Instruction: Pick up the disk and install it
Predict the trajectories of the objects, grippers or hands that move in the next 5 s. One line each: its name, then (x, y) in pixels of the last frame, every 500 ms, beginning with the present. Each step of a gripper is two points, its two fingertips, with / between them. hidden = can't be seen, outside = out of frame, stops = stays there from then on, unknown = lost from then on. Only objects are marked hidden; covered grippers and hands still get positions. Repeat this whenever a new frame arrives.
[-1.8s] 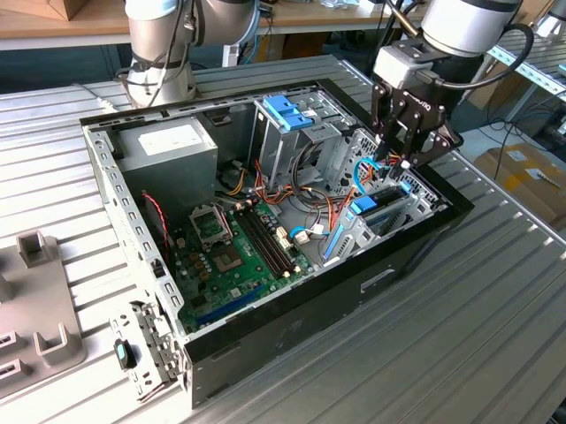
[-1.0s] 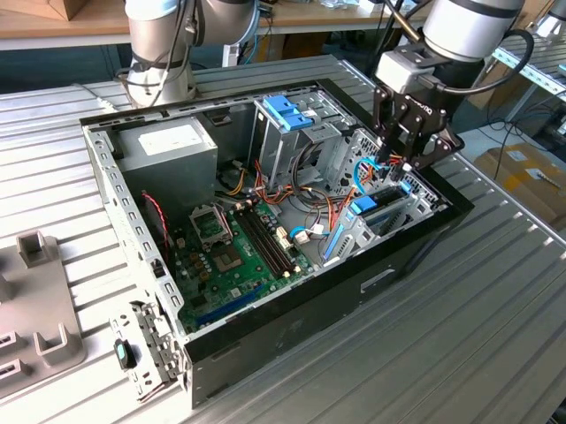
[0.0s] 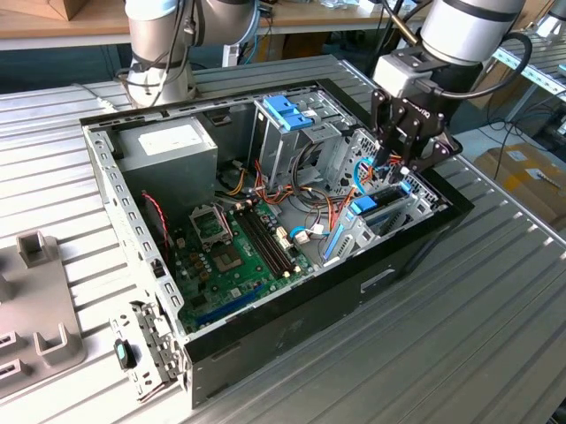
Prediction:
gripper: (382, 163)/(397, 178) (381, 165)/(396, 180) (381, 165)/(396, 180) (385, 170)/(391, 176) (386, 172)/(389, 175) (386, 172)/(389, 175) (386, 172)/(389, 175) stops

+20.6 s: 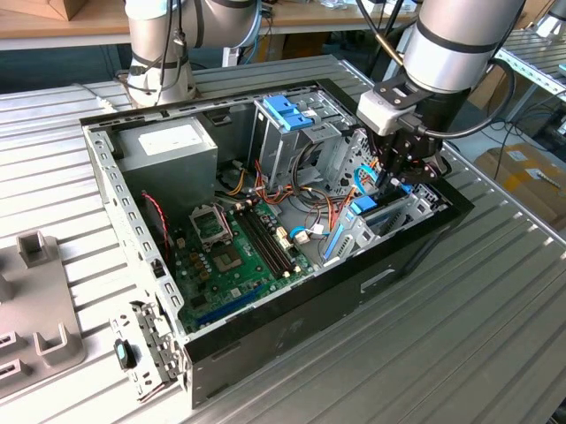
gripper: (386, 183)/(389, 185) (386, 183)/(389, 186) (385, 184)/(388, 187) (384, 186)/(387, 188) (384, 186)/(387, 189) (383, 186)/(387, 190) (383, 179)/(393, 188) (387, 172)/(397, 181) (387, 172)/(397, 181) (382, 174)/(392, 184) (374, 179)/(384, 188)

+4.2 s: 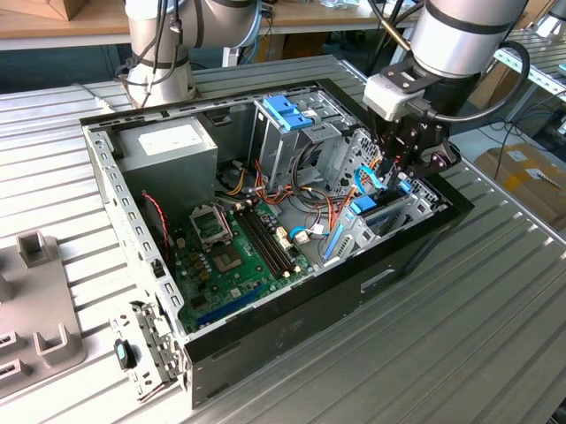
gripper: (386, 172)/(396, 181) (379, 176)/(389, 185) (374, 179)/(384, 189) (374, 179)/(384, 189) (374, 179)/(384, 188) (376, 178)/(386, 187) stops

